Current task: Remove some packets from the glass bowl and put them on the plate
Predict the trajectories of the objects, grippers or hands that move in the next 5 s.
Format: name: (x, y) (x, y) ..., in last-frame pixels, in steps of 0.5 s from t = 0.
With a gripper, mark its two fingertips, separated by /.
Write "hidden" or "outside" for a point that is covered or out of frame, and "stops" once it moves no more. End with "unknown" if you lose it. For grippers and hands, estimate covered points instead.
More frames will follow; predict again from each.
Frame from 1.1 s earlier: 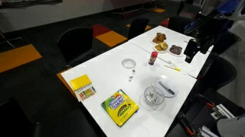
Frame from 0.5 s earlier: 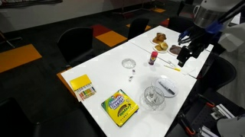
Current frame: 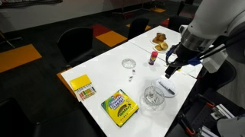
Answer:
gripper: (177, 67)/(167, 76) (170, 82)/(162, 90) (173, 89)/(164, 98) (171, 87)/(163, 97) (165, 84)/(160, 92) (160, 85)/(155, 93) (153, 87)/(148, 96) (150, 88)/(145, 98) (151, 91)/(145, 101) (152, 94)/(147, 102) (154, 96)/(149, 105)

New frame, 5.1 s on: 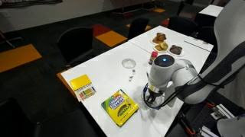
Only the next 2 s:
small white packet: (152, 100) (151, 100) (153, 98) (162, 86) (175, 75)
gripper: (154, 96)/(149, 105) (152, 98)/(150, 101) (152, 97)/(152, 98) (160, 85)/(159, 86) (173, 75)/(172, 75)

